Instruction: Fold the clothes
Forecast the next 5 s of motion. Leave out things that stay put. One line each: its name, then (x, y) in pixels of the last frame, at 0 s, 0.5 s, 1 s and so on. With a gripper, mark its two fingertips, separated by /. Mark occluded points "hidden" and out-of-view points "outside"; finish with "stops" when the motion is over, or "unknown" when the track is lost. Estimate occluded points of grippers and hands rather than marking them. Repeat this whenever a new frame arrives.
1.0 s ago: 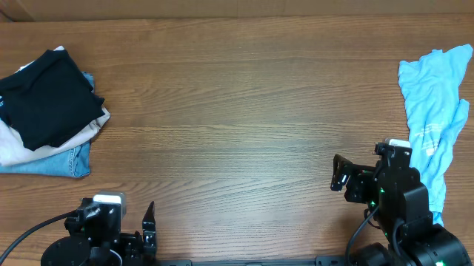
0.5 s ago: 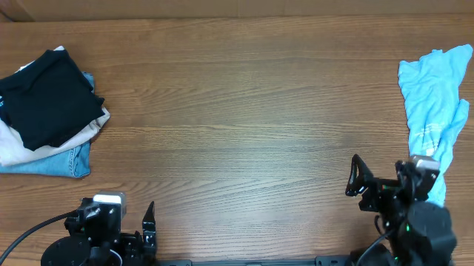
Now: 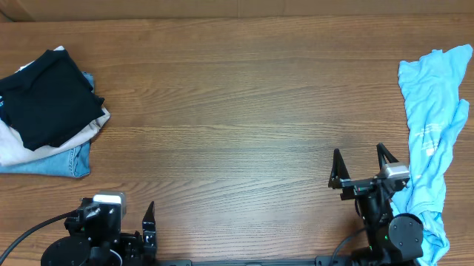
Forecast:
robot's left gripper: (103, 200)/(153, 203) (103, 200)/(153, 203) (103, 200)/(153, 203) (103, 200)/(153, 203) (103, 197)/(152, 198) (124, 167)/(166, 170) (129, 152)/(170, 156) stops
robot's right gripper: (337, 150)/(378, 145) (323, 156)/(362, 146) stops

